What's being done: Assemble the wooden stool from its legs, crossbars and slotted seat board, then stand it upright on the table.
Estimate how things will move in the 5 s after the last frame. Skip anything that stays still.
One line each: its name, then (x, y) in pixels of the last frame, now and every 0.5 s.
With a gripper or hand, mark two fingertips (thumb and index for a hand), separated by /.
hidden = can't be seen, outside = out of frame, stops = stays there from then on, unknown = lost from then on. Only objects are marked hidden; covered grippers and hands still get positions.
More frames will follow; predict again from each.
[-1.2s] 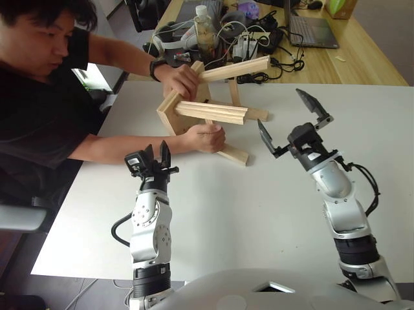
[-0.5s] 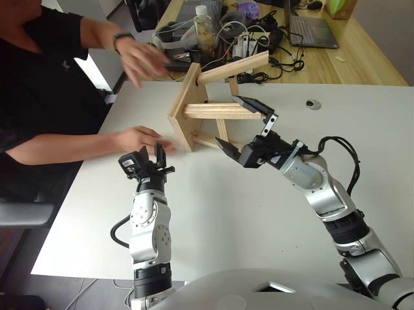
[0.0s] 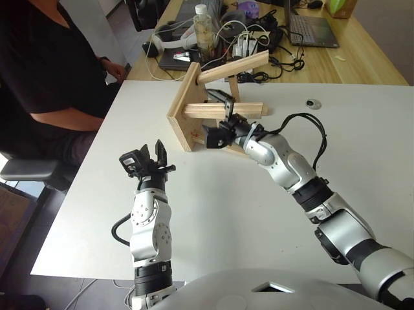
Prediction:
wooden stool: (216, 104) (219, 103) (224, 100) (226, 99) (226, 99) (234, 104) (254, 117) (261, 121) stops
left gripper: (146, 143)/(158, 139) (146, 147)/(158, 142) (146, 147)/(158, 142) (145, 147)/(158, 142) (146, 147)/(159, 142) (145, 148)/(158, 143) stops
right gripper: (202, 125)/(205, 89) (222, 126)/(226, 88) (249, 118)/(254, 81) (258, 117)/(261, 89) (255, 107)/(257, 89) (267, 112)/(267, 99) (293, 125)/(292, 113) (295, 130)/(299, 115) (266, 142)/(270, 122) (251, 143)/(250, 118) (250, 141)/(244, 122)
hand on the left: (119, 82)/(125, 79) (127, 66)/(135, 65) (158, 35)/(165, 32) (170, 24)/(176, 19) stops

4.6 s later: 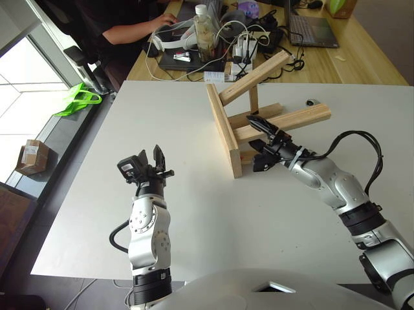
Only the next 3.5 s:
wooden stool: (262, 121) (262, 121) (260, 111) (251, 100) (244, 95) (251, 99) stops
left gripper: (144, 149)/(157, 145) (144, 150)/(157, 146) (144, 149)/(157, 144) (144, 148)/(157, 143) (143, 147)/(156, 143) (142, 147)/(156, 143) (173, 161)/(187, 161) (172, 157)/(186, 156)
right gripper: (248, 142)/(246, 116) (250, 141)/(244, 123) (252, 128)/(248, 109) (254, 114)/(257, 96) (257, 106)/(273, 93) (263, 114)/(289, 107) (298, 144)/(324, 143) (291, 145)/(318, 145)

